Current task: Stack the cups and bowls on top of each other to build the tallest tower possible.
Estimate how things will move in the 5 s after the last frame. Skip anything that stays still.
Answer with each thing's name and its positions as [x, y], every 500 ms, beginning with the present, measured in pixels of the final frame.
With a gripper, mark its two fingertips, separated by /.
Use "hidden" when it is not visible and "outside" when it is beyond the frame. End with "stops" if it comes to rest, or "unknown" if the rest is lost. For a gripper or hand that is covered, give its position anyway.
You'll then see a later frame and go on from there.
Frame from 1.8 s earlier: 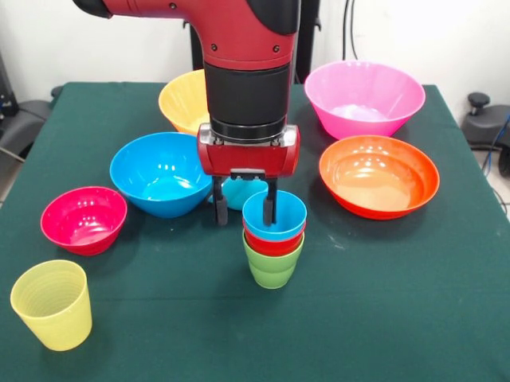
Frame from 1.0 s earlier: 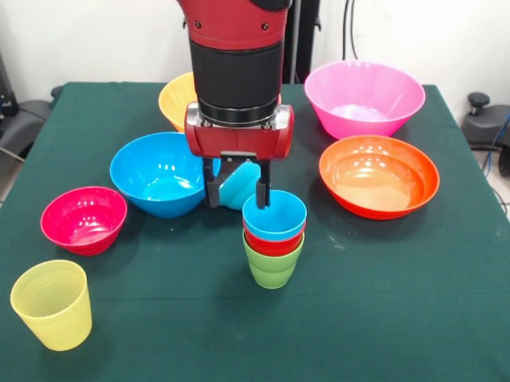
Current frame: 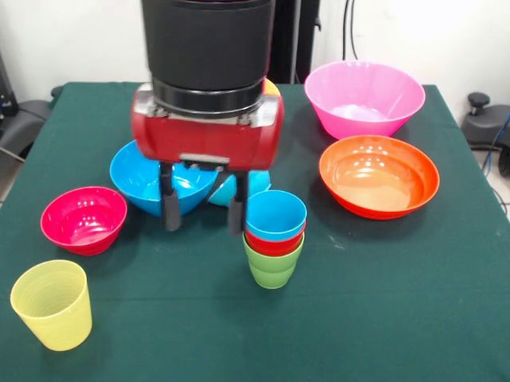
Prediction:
yellow cup: [53, 304] [53, 304] [53, 304] [53, 304] [53, 304] [53, 304] [53, 304] [53, 304] [53, 304] [53, 304] [47, 294]
gripper: [238, 231]/[190, 226] [176, 281]/[124, 273] [146, 299]/[95, 290] [116, 285]/[69, 274] [86, 290]/[40, 279] [74, 304]/[31, 294] [90, 295]/[51, 286] [101, 291]/[65, 283] [97, 301]/[62, 294] [100, 302]/[68, 296] [86, 299]/[86, 299]

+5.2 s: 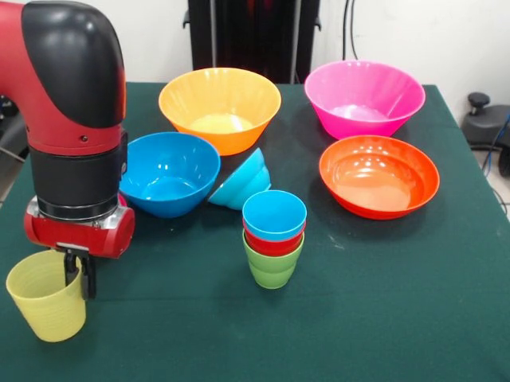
yellow cup: [48, 294] [71, 285] [106, 267] [104, 249] [106, 221] [123, 181] [151, 149] [176, 142] [200, 155] [209, 150] [213, 150]
gripper: [87, 300]/[87, 300] [107, 292]/[107, 292] [143, 274]/[143, 274] [148, 262]/[148, 262] [149, 237]/[149, 237] [168, 190]/[168, 190] [201, 156]/[201, 156] [222, 150]/[222, 150] [240, 165]/[240, 165] [250, 161]/[250, 161] [249, 160]/[249, 160]

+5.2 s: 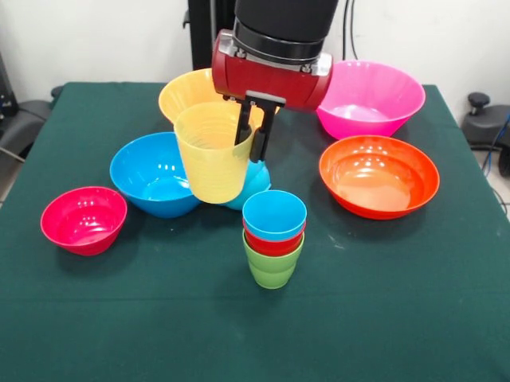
yellow cup: [214, 150] [234, 152] [244, 155] [249, 163] [252, 173] [257, 169] [258, 164] [266, 169] [261, 177] stops
gripper: [252, 162]/[252, 162] [270, 164]/[270, 164] [279, 163]/[279, 163] [283, 174]/[283, 174] [285, 182]/[285, 182] [291, 179]/[291, 179] [291, 174]/[291, 174] [302, 179]/[302, 179] [296, 187]/[296, 187] stops

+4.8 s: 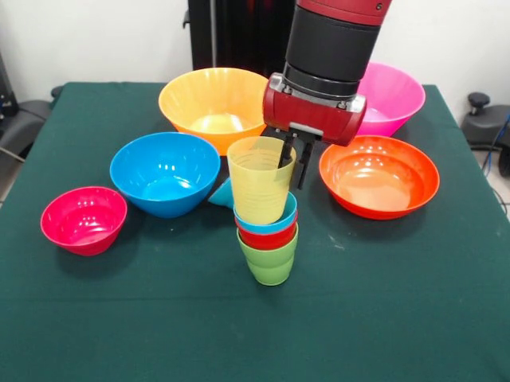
yellow cup: [261, 179] [264, 179] [267, 181] [267, 188] [273, 196] [277, 201] [277, 200] [278, 198] [277, 198] [275, 199] [268, 213]
blue cup: [266, 217] [269, 218] [270, 217] [268, 211] [272, 212] [276, 216] [275, 215] [276, 213] [275, 213] [273, 214] [268, 224]
gripper: [292, 189]/[292, 189] [295, 189]/[295, 189] [298, 189]/[298, 189] [298, 192]/[298, 192] [301, 207]/[301, 207] [311, 210]/[311, 210] [309, 209]/[309, 209] [310, 208]/[310, 208] [310, 207]/[310, 207] [308, 207]/[308, 207] [310, 215]/[304, 213]

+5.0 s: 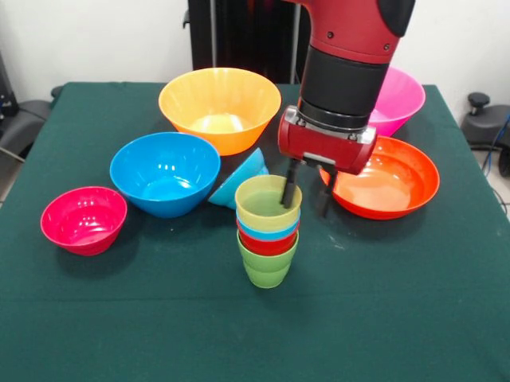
gripper: [309, 214]/[305, 213] [320, 230]/[288, 220] [318, 246]/[286, 236] [316, 247]/[283, 236] [316, 213]/[281, 202] [319, 197]/[282, 185] [300, 161]/[263, 148] [259, 119]/[224, 106] [240, 99]/[210, 86] [246, 97]/[219, 86] [238, 107]/[213, 98]

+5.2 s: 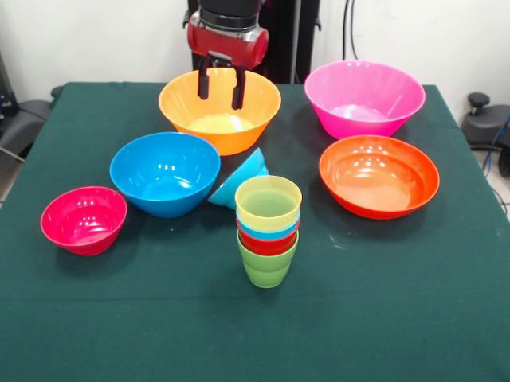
large yellow-orange bowl: [220, 110] [220, 110] [220, 110] [220, 110] [220, 110] [220, 110] [220, 110] [220, 110] [219, 107] [215, 99] [214, 99]
gripper: [235, 110]/[211, 102] [249, 112]/[225, 107] [275, 109]/[249, 105] [280, 112]/[254, 108] [276, 122]/[249, 118] [275, 139]/[248, 136] [281, 150]/[254, 147] [284, 156]/[258, 154] [274, 160]/[249, 158] [268, 164]/[244, 162] [269, 169]/[245, 167]

